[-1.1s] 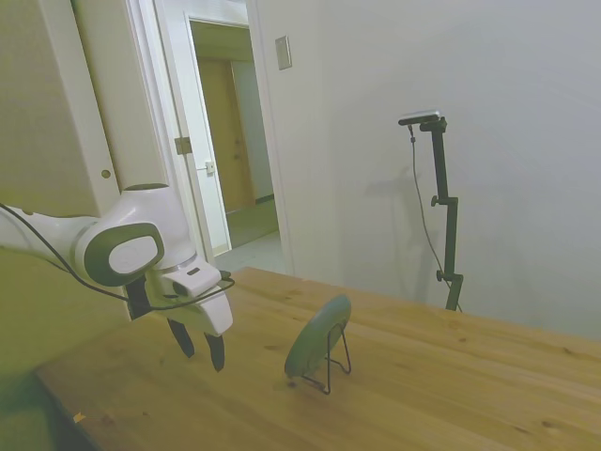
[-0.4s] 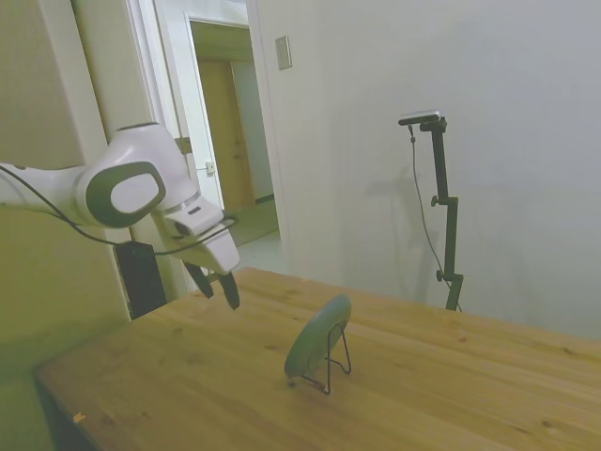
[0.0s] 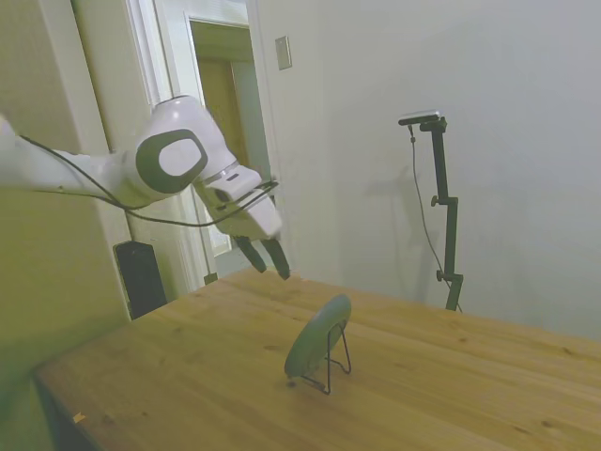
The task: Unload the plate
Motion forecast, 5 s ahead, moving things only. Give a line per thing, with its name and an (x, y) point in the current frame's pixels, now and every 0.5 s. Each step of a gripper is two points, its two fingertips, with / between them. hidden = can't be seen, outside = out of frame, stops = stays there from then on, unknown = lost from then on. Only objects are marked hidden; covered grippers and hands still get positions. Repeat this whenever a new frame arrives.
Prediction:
green plate: (318, 336) (318, 336) (318, 336) (318, 336) (318, 336) (318, 336) (318, 336) (314, 327) (307, 309) (300, 286) (292, 286)
black wire plate stand: (323, 361) (323, 361) (323, 361) (323, 361) (323, 361) (323, 361) (322, 360) (314, 353) stops
gripper: (283, 277)/(262, 271) (296, 274)/(274, 272) (328, 278)/(305, 279) (343, 304)/(319, 303) (341, 313)/(317, 308) (338, 314)/(315, 309) (333, 315)/(320, 312) (331, 313)/(326, 312) (328, 305)/(328, 305) (322, 268)/(322, 268) (300, 283)/(300, 283)

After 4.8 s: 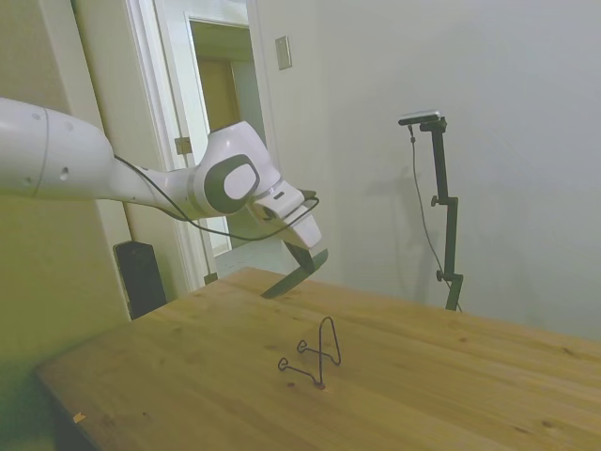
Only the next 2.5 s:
green plate: (296, 274) (287, 297) (281, 316) stops
gripper: (312, 269)/(312, 269) (295, 298)/(295, 298) (296, 327)/(296, 327) (298, 330)/(298, 330) (299, 330)/(297, 328) (286, 292)/(276, 282)

